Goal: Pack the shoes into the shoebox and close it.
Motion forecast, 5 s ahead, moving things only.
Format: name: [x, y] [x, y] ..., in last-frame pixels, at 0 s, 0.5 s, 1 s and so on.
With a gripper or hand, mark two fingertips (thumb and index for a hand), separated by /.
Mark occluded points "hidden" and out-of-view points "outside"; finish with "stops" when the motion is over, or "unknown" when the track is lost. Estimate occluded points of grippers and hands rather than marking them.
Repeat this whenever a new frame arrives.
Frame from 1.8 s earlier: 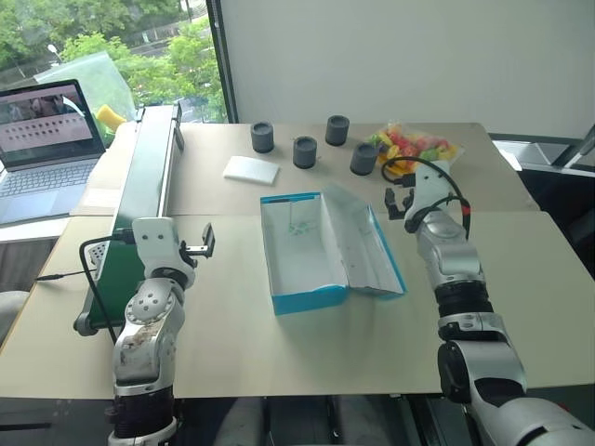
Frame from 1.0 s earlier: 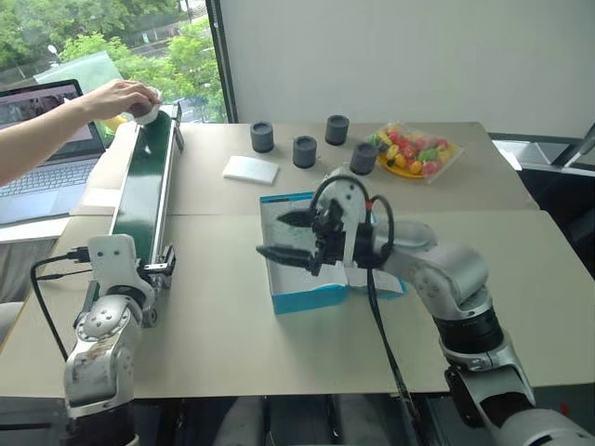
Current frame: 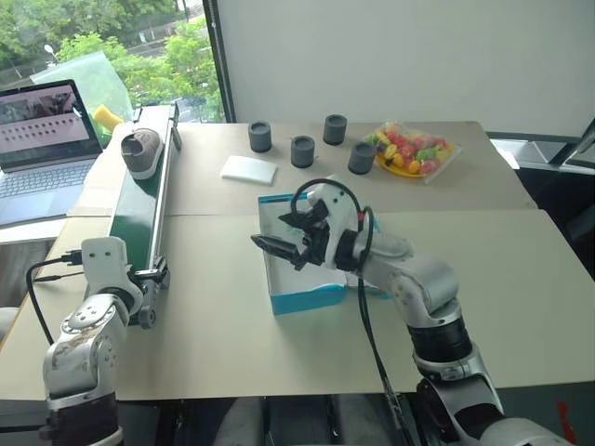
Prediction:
grey sneaker with white sole: [142, 153] [135, 184] [128, 215] [125, 231] [147, 203] [233, 185] [274, 192] [272, 190] [321, 198] [319, 251] [311, 253]
left gripper: [99, 256]/[164, 256] [92, 258]/[155, 257] [85, 260]/[147, 259] [90, 257]/[145, 257] [120, 230]/[165, 230] [202, 213]/[243, 219] [241, 217]/[282, 227] [232, 214]/[286, 231] [247, 249]/[280, 278] [266, 261]/[296, 296] [265, 260]/[295, 295]
right gripper: [250, 237]/[278, 217] [251, 235]/[279, 218] [253, 234]/[281, 218] [256, 226]/[283, 212] [256, 210]/[283, 202] [258, 195]/[282, 201] [266, 190]/[282, 201] [268, 190]/[280, 200] [322, 199]/[329, 207] [311, 246]/[318, 254] [297, 243]/[308, 252]

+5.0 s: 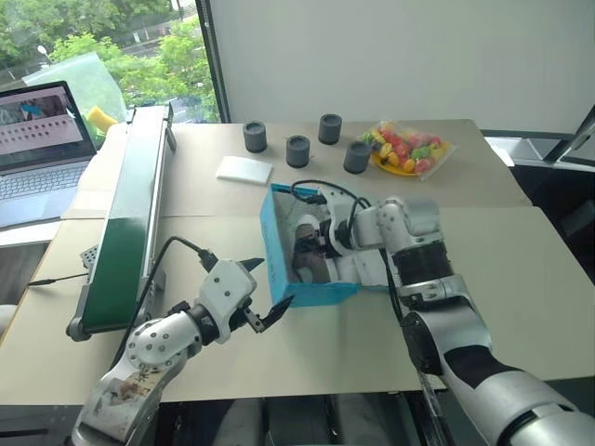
grey sneaker with white sole: hidden hidden [139, 100] [142, 113] [140, 135] [134, 163] [126, 194] [119, 225] [136, 228] [193, 202] [242, 186]
left gripper: [265, 260]/[295, 295] [239, 252]/[273, 283] [148, 243]/[204, 252] [108, 241]/[173, 241] [105, 244]/[170, 244] [103, 248]/[168, 248] [99, 252]/[163, 251] [93, 261]/[155, 256] [113, 259]/[167, 253] [169, 237]/[214, 235] [214, 222]/[255, 225]
right gripper: [297, 243]/[308, 252] [276, 191]/[284, 198] [257, 238]/[271, 218] [250, 257]/[270, 227] [254, 256]/[277, 227] [256, 254]/[280, 227] [255, 253]/[279, 227] [256, 249]/[280, 223] [262, 232]/[285, 215] [267, 202]/[287, 206] [274, 187]/[290, 208]
human hand: outside outside [156, 114]/[156, 101] [91, 135]/[86, 122] [35, 229]/[36, 216] [25, 284]/[31, 272] [22, 288]/[28, 277] [23, 288]/[30, 277] [25, 285]/[35, 274] [26, 283]/[35, 273] [22, 286]/[30, 276]

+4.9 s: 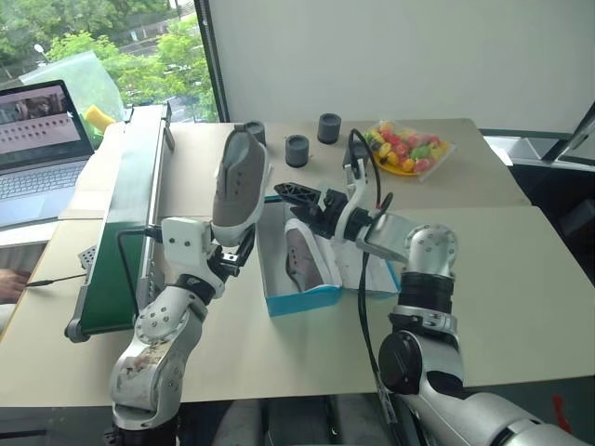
grey sneaker with white sole: [241, 186] [247, 189] [254, 192] [254, 196] [245, 202] [254, 199] [263, 192] [274, 184] [278, 210] [279, 243] [279, 254]
left gripper: [213, 222]/[254, 225] [219, 223]/[260, 228] [226, 225]/[266, 231] [224, 230]/[264, 236] [214, 234]/[255, 240] [222, 231]/[263, 237] [232, 224]/[272, 230] [237, 235]/[275, 249] [228, 253]/[264, 276] [224, 259]/[259, 284] [234, 261]/[268, 286]
right gripper: [274, 187]/[290, 208] [275, 190]/[288, 206] [274, 194]/[284, 206] [276, 198]/[288, 211] [282, 196]/[300, 215] [267, 194]/[287, 213] [256, 198]/[272, 213] [270, 193]/[280, 201] [276, 214]/[285, 221] [278, 246]/[286, 251] [276, 257]/[284, 263]

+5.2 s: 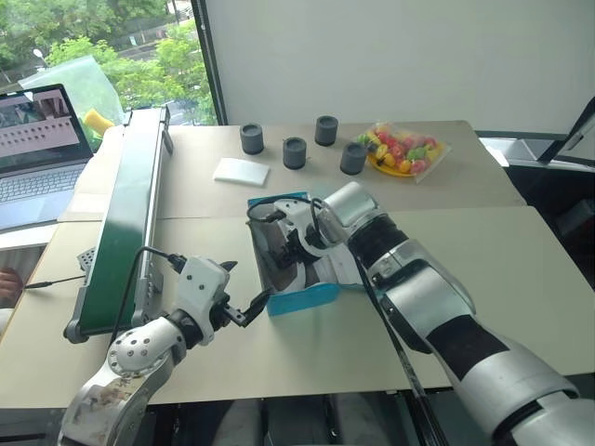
grey sneaker with white sole: [302, 257] [302, 257] [302, 257] [302, 257] [302, 257] [303, 257] [306, 256] [307, 255] [311, 250] [308, 245] hidden
blue shoebox with hinged lid: [312, 252] [314, 251] [314, 251] [313, 251] [317, 251] [316, 251] [320, 250] [321, 248] [326, 241] [311, 228] [300, 244]
left gripper: [238, 262]/[272, 288] [238, 259]/[273, 285] [237, 256]/[272, 281] [236, 255]/[270, 280] [235, 253]/[269, 279] [238, 252]/[271, 278] [240, 256]/[275, 282] [241, 252]/[274, 281] [243, 247]/[274, 277] [239, 247]/[271, 276] [233, 250]/[268, 276]
right gripper: [273, 259]/[282, 266] [270, 219]/[276, 225] [266, 212]/[273, 218] [258, 230]/[266, 235] [272, 218]/[279, 223] [300, 215]/[306, 220] [366, 256]/[374, 254] [364, 317]/[371, 314] [386, 261]/[392, 257] [378, 161]/[387, 162] [280, 178]/[288, 181]
human hand: [16, 290]/[22, 282] [18, 287]/[26, 279] [19, 288]/[26, 279] [20, 289]/[27, 281] [23, 286]/[30, 277] [17, 285]/[24, 276] [1, 276]/[5, 266] [2, 277]/[6, 265] outside outside outside

